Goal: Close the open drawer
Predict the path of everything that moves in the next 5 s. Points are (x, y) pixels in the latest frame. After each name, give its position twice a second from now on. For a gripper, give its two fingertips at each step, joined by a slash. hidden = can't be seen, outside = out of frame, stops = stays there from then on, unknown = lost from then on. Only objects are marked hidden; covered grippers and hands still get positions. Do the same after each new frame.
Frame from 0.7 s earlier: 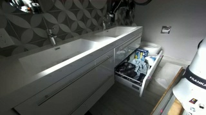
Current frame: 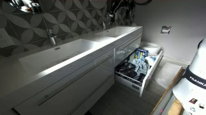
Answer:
gripper: (126, 19)/(113, 22) (133, 24)/(120, 26) (143, 37)/(132, 38) (147, 49)/(136, 50) (152, 58)/(142, 58) (157, 62)/(147, 63) (157, 63)/(148, 64) (157, 68)/(153, 68) (156, 71)/(156, 71) (156, 70)/(156, 70) (155, 69)/(155, 69)

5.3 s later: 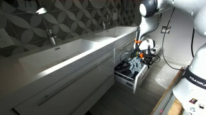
white vanity drawer: (133, 68) (128, 66) (125, 65) (124, 65) (124, 65) (123, 65) (122, 64) (120, 64) stops
gripper: (149, 68)/(149, 68) (141, 66)/(141, 66) (137, 66)/(137, 66) (137, 65)/(137, 65) (136, 64)/(136, 64) (135, 65)/(135, 65) (132, 65)/(132, 65) (129, 64)/(129, 64) (127, 62)/(127, 62) (133, 65)/(133, 65) (134, 64)/(133, 64)

